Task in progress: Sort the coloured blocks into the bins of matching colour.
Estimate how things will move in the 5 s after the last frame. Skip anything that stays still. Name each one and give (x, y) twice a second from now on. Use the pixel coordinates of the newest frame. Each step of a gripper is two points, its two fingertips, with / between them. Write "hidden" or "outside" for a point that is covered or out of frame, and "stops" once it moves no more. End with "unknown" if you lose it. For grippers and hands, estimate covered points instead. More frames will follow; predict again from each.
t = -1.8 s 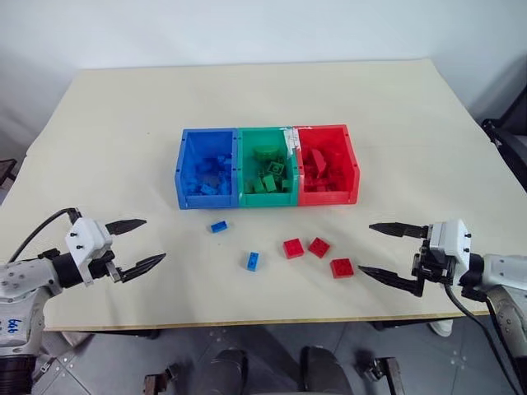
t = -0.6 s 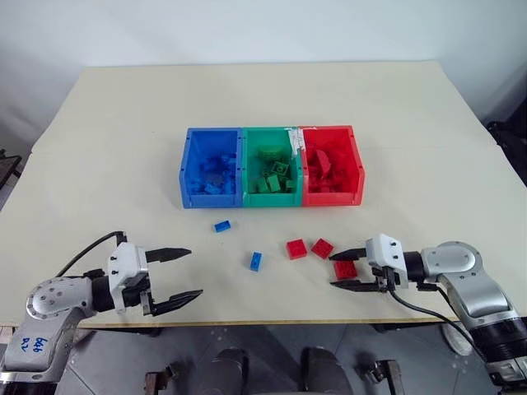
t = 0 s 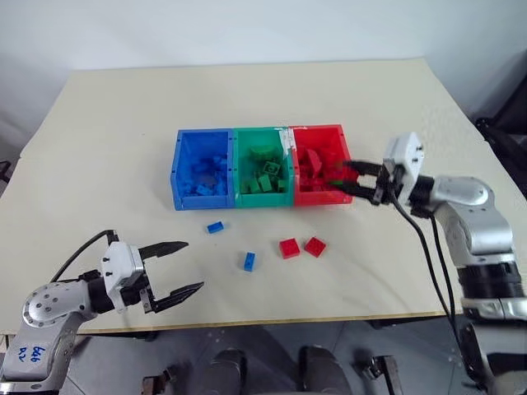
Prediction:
red square block: (338, 174) (324, 184) (323, 184) (322, 184) (321, 184) (321, 184) (319, 183) (315, 183) (315, 183) hidden hidden
red square block: (315, 247) (318, 249) (317, 248) (315, 247) (316, 244) (328, 189) (330, 166) (324, 172) stops
red square block: (289, 249) (291, 249) (291, 249) (290, 248) (289, 248) (289, 249) (287, 248) (284, 248) (285, 249) (302, 216) (319, 183)
left gripper: (189, 244)/(204, 282) (178, 235)/(197, 271) (192, 235)/(207, 273) (206, 236)/(217, 275) (201, 238)/(213, 276) (200, 231)/(215, 268) (197, 227)/(212, 264) (193, 227)/(208, 263) (189, 238)/(203, 276) (182, 231)/(200, 267) (180, 218)/(202, 251)
right gripper: (343, 163)/(331, 184) (338, 146)/(318, 173) (340, 187)/(322, 215) (342, 228)/(325, 257) (322, 234)/(312, 251) (332, 183)/(320, 195) (335, 176)/(325, 196) (329, 208)/(325, 242) (296, 233)/(298, 264) (298, 207)/(293, 229) (324, 163)/(309, 190)

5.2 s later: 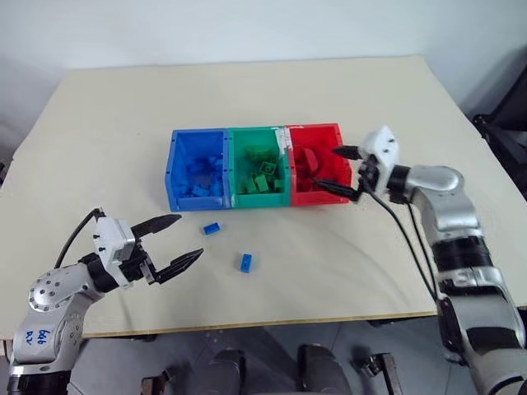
small blue block: (246, 263) (248, 262) (252, 261) (248, 249) (228, 192) (212, 151) (198, 175) (205, 174) stops
small blue block: (212, 229) (214, 227) (219, 225) (220, 225) (219, 225) (218, 225) (212, 227) (219, 225) (217, 226) (219, 226) (218, 207)
left gripper: (182, 216)/(203, 249) (161, 233)/(178, 266) (233, 232)/(239, 272) (255, 235)/(257, 270) (231, 181)/(242, 201) (213, 140)/(231, 151) (161, 179)/(188, 202) (115, 225)/(137, 256) (210, 221)/(228, 248) (221, 219)/(231, 234) (218, 202)/(228, 211)
right gripper: (332, 150)/(313, 181) (360, 227)/(356, 268) (357, 237)/(353, 283) (350, 241)/(343, 287) (360, 213)/(343, 252) (369, 189)/(343, 221) (352, 197)/(334, 237) (334, 218)/(329, 262) (350, 216)/(338, 258) (353, 219)/(339, 261) (357, 208)/(339, 248)

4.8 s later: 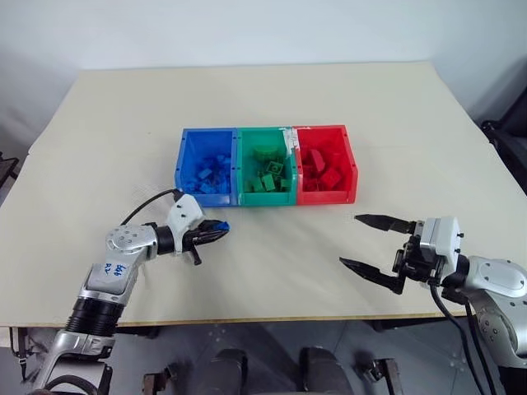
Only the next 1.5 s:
small blue block: (221, 226) (214, 177) (205, 179) (208, 179)
left gripper: (223, 222)/(229, 230) (211, 172)/(227, 182) (166, 164)/(184, 182) (143, 220)/(158, 242)
right gripper: (354, 216)/(338, 258) (362, 196)/(340, 235) (359, 192)/(337, 229) (357, 214)/(346, 254)

